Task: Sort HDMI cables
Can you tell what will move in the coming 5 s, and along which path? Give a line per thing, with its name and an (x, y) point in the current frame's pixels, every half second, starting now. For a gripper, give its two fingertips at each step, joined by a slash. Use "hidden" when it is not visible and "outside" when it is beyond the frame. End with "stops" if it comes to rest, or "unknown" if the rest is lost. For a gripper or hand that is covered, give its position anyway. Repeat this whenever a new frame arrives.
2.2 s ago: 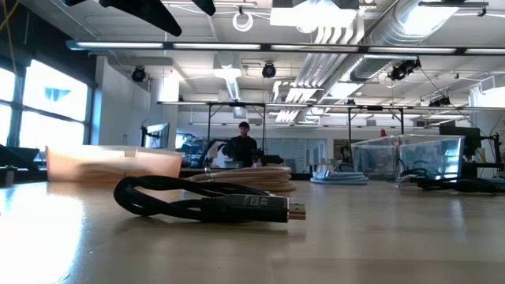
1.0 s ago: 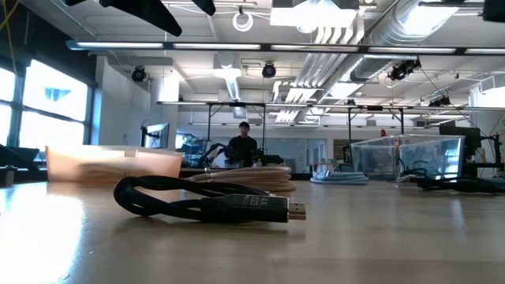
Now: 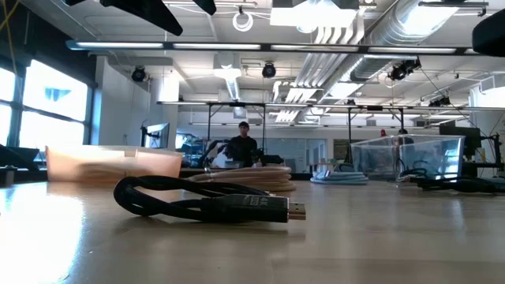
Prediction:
coiled white HDMI cable: hidden hidden hidden hidden hidden (498, 119) (475, 57) (441, 52) (397, 18) (365, 2) (466, 4)
robot's left gripper: (212, 13)/(182, 34) (212, 13)/(182, 34) (212, 13)/(182, 34) (213, 12)/(183, 33) (215, 10)/(185, 31) (215, 10)/(185, 31) (215, 10)/(185, 31) outside outside outside outside
robot's right gripper: outside outside outside outside outside outside (444, 81)/(433, 86) (405, 58)/(395, 63) outside outside outside

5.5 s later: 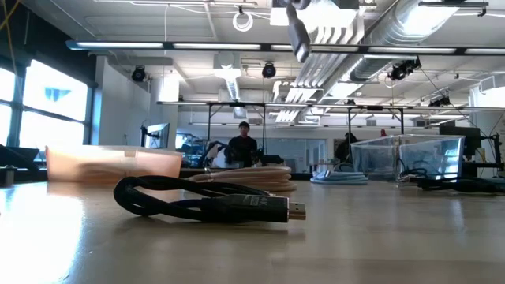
coiled white HDMI cable: (297, 16) (323, 16) (336, 12) (330, 7) (323, 8) (322, 8) (322, 8) (321, 8) stops

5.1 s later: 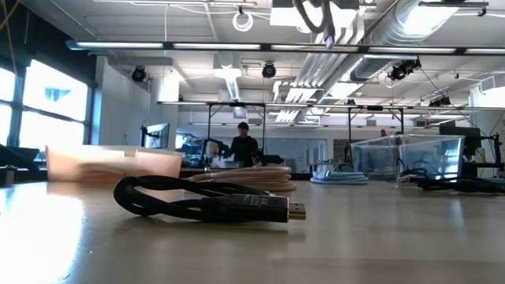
coiled white HDMI cable: (317, 8) (319, 7) (320, 6) (326, 5) (286, 8) (190, 29) (141, 73) (121, 104) (117, 119) (114, 145) (117, 160)
robot's left gripper: outside outside outside outside outside outside (132, 50)/(132, 51) (120, 73)/(120, 73) (113, 90)/(113, 91) (111, 119)/(108, 120) (116, 118)/(110, 122)

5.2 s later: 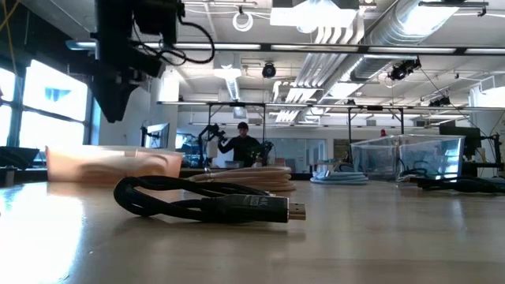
robot's left gripper: (120, 118)/(113, 120) (190, 88)/(183, 92) (196, 82)/(191, 88) (201, 83)/(196, 89) (230, 123)/(226, 127) (235, 149)/(231, 153) (229, 159)/(224, 162) (228, 161)/(223, 164) (229, 176)/(224, 179) (221, 176)/(221, 176) (223, 135)/(223, 135)
robot's right gripper: outside outside outside outside outside outside (417, 1)/outside (417, 1)/outside (416, 55)/(398, 46) (410, 66)/(394, 56) (389, 20)/(382, 26)

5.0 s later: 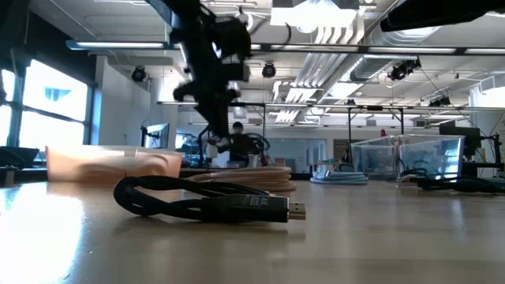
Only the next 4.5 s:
coiled black HDMI cable: (239, 144) (260, 50) (251, 28) (252, 30) (252, 30) (253, 31) (256, 34) (263, 50) (299, 42) (342, 27)
robot's left gripper: (223, 135)/(223, 135) (227, 41)/(227, 41) (202, 9)/(202, 9) (203, 10)/(203, 10) (203, 10)/(203, 10) (203, 10)/(203, 10) (207, 12)/(207, 12) (221, 23)/(213, 23) (213, 30)/(193, 28) (220, 36)/(203, 38)
robot's right gripper: (389, 20)/(382, 26) outside/(350, 10) outside outside outside (298, 9)/outside (285, 15)/(282, 9) (287, 22)/(286, 21) (301, 40)/(301, 40) (347, 5)/(348, 5)

